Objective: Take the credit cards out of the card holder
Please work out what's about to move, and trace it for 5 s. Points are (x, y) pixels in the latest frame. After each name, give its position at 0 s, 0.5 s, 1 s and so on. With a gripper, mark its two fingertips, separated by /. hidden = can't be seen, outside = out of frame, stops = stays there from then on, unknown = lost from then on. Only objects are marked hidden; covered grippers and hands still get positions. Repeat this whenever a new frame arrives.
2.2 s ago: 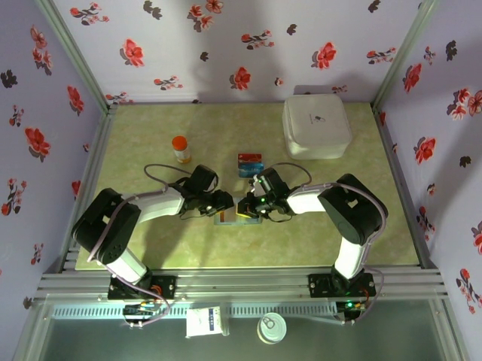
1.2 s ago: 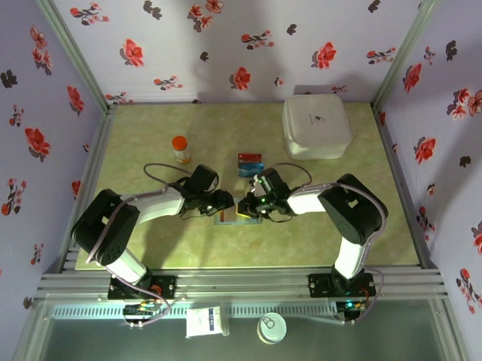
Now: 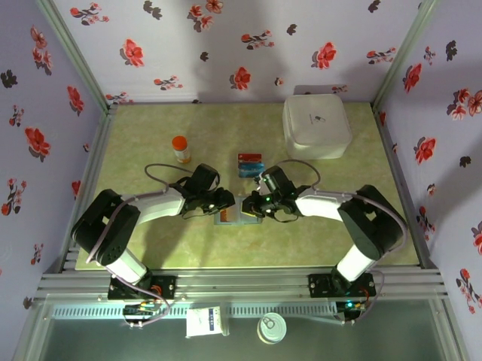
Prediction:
robot's left gripper: (229, 203)/(234, 200) (239, 195)/(244, 193) (249, 199)/(258, 195) (247, 199)/(256, 195) (226, 200)/(234, 195) (219, 203)/(222, 201) (218, 206)/(218, 206) stops
robot's right gripper: (241, 211)/(243, 211) (251, 205)/(254, 206) (263, 200)/(266, 201) (262, 203)/(266, 205) (246, 205)/(249, 206) (233, 204)/(236, 205) (230, 205)/(233, 205) (230, 206)/(234, 207) (229, 208)/(235, 209) stops

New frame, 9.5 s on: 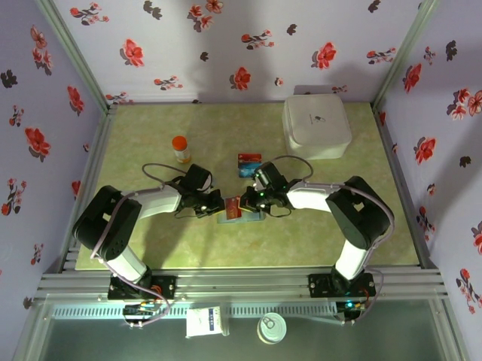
red credit card: (234, 208) (243, 204) (249, 199) (255, 190) (258, 181) (255, 170) (251, 159) stops
robot's left gripper: (224, 207)/(224, 207) (224, 207)/(224, 207) (224, 206)/(224, 206) (221, 206)/(222, 206) (217, 204)/(220, 203) (208, 205)/(212, 204) (202, 209)/(206, 208) (199, 212)/(204, 210) (187, 208)/(201, 203) (168, 200)/(194, 192) (146, 181)/(174, 179)
robot's right gripper: (240, 206)/(241, 206) (250, 204)/(250, 204) (253, 196)/(253, 196) (260, 188)/(260, 188) (259, 176)/(259, 176) (255, 154)/(255, 154) (251, 150)/(251, 150) (250, 152)/(250, 148) (252, 153)/(255, 145) (258, 164)/(273, 143) (289, 172)/(312, 160)

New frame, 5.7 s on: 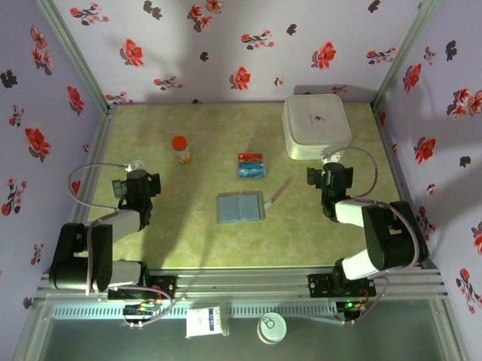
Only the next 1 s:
robot's left gripper: (120, 179)/(147, 173) (130, 171)/(156, 167) (132, 165)/(158, 162)

